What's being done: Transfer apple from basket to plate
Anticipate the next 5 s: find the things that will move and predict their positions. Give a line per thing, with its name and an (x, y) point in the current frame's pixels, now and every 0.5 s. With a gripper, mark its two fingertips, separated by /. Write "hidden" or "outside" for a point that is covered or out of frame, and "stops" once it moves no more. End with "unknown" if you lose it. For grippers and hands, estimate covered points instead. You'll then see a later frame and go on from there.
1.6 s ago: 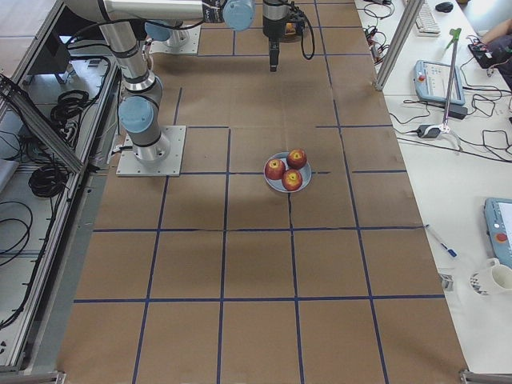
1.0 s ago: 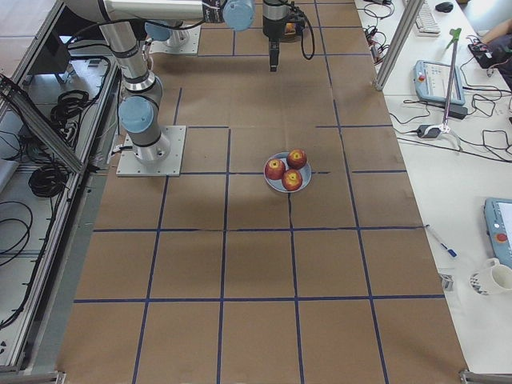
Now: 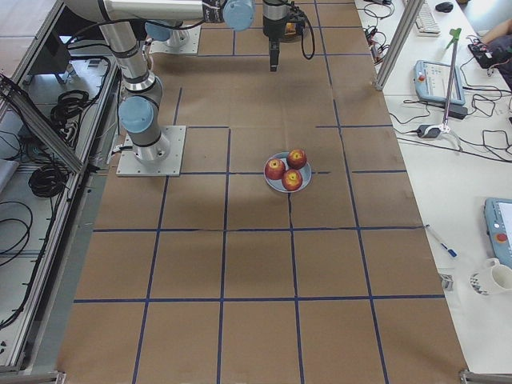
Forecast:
robot's left gripper: outside/(268, 2) outside/(284, 10) (294, 5)/(289, 15) (294, 16)/(289, 24) (291, 20)/(286, 28) (290, 24)/(284, 32) (289, 25)/(286, 30) (288, 29)/(287, 35) (286, 57)/(288, 64) (285, 80)/(287, 88) (285, 85)/(287, 93)

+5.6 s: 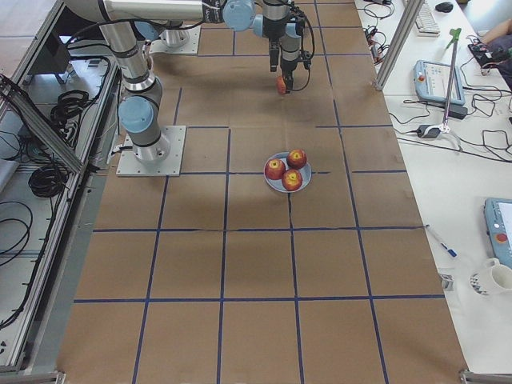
red-yellow apple: (284, 84) (284, 84) (284, 84) (284, 84) (284, 84) (284, 84) (284, 84) (286, 82) (288, 79) (293, 81) (297, 91)
robot's left gripper: (287, 75)/(290, 89) (283, 35)/(283, 49) outside/(263, 2) outside outside stops
robot's right gripper: (273, 55)/(273, 71) (273, 55)/(273, 71) (272, 54)/(272, 70) (277, 53)/(276, 69) (285, 50)/(285, 64) (287, 62)/(287, 76) (286, 74)/(286, 87) (282, 80)/(282, 92) (288, 79)/(288, 87) (295, 69)/(296, 78) (297, 94)/(299, 103)

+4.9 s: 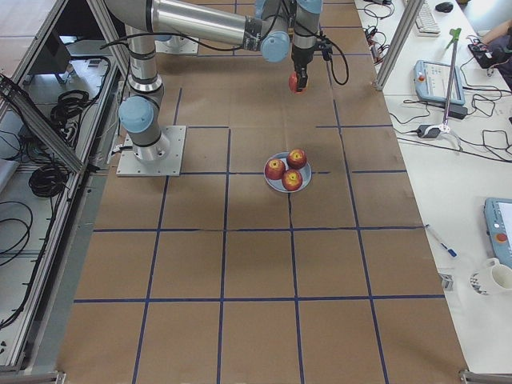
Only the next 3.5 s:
red-yellow apple: (297, 82) (296, 114) (295, 145) (293, 156) (291, 158) stops
robot's right gripper: (297, 83)/(299, 92) (293, 123)/(297, 134) (293, 150)/(297, 161) (291, 157)/(295, 168) (286, 157)/(290, 169) (291, 145)/(297, 165) (299, 110)/(306, 129) (284, 68)/(288, 85)

